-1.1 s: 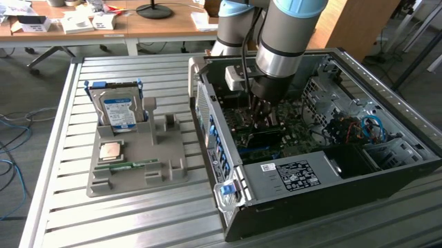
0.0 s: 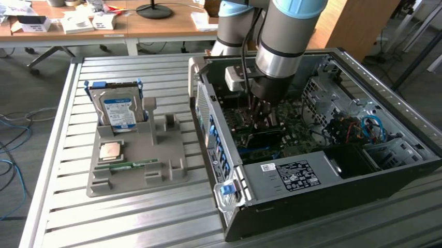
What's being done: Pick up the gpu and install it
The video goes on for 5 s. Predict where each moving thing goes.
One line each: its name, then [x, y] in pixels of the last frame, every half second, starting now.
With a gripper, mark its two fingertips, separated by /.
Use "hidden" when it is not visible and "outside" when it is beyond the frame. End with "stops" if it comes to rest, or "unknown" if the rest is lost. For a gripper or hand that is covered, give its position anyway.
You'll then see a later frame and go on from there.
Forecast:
gripper: [254, 130]/[254, 130] [254, 130]/[254, 131] [254, 130]/[254, 131] [253, 131]/[253, 131] [253, 130]/[253, 131] [254, 129]/[254, 129] [255, 126]/[255, 126] [256, 122]/[256, 122] [256, 121]/[256, 121] stops

